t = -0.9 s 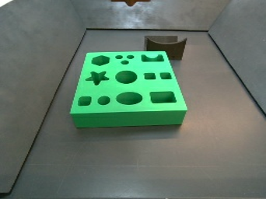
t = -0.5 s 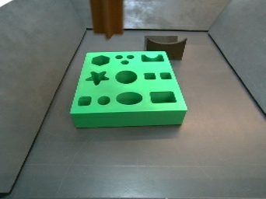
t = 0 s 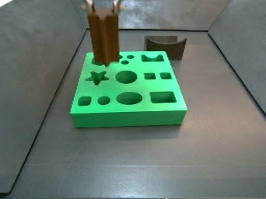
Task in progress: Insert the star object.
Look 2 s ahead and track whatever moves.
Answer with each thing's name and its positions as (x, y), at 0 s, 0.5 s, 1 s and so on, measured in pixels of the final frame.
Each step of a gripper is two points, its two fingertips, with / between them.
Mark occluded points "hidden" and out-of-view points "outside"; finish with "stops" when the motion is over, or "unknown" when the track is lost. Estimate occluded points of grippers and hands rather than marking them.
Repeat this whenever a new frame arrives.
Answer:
brown star-shaped peg: (104, 37) (95, 59) (91, 60) (90, 67) (89, 71)
green shape-sorting board: (128, 89) (128, 89) (126, 89) (124, 90) (122, 90)
robot gripper: (92, 16)/(115, 16) (84, 39)/(104, 39) (79, 42)/(99, 42) (78, 50)/(98, 50) (77, 55)/(97, 54)

